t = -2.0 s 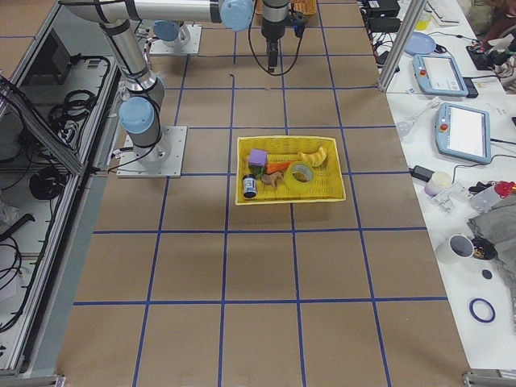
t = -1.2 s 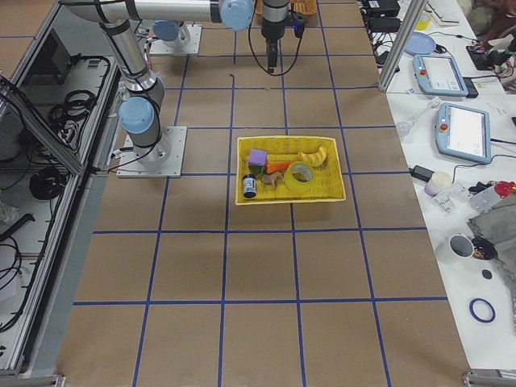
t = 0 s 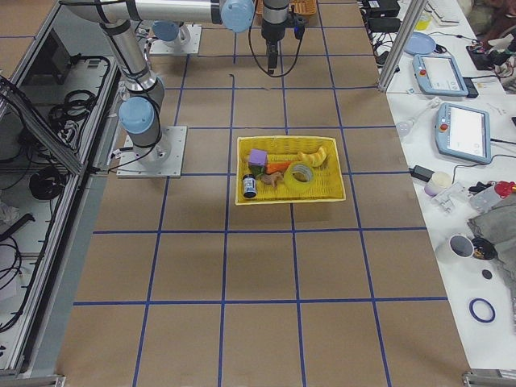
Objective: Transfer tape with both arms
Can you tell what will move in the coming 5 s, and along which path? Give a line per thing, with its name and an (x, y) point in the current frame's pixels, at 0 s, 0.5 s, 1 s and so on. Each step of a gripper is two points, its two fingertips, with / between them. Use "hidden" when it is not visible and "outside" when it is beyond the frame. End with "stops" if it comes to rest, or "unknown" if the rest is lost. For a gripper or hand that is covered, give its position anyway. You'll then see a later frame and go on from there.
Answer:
yellow tape roll: (299, 176) (299, 176) (299, 176) (299, 176) (300, 176) (302, 178) (297, 153) (288, 118) (279, 84) (272, 76) (266, 72)
right gripper: (272, 73)/(272, 68) (279, 82)/(279, 76) (289, 107)/(289, 100) (300, 145)/(299, 138) (308, 175)/(307, 168) (305, 173)/(304, 169) (298, 146)/(298, 143) (290, 112)/(289, 109) (281, 78)/(281, 74) (275, 68)/(275, 65) (269, 62)/(269, 59)

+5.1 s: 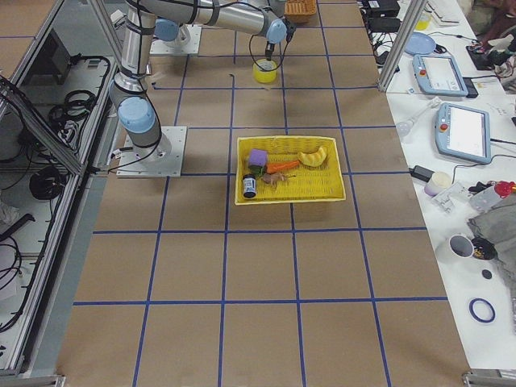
yellow tape roll: (264, 71) (264, 71) (264, 71) (264, 71) (264, 71) (264, 71) (265, 70) (267, 68) (270, 65) (272, 63) hidden
right gripper: (268, 61)/(268, 58) (275, 68)/(275, 64) (282, 75)/(282, 70) (289, 81)/(289, 76) (287, 79)/(287, 73) (285, 77)/(285, 71) stops

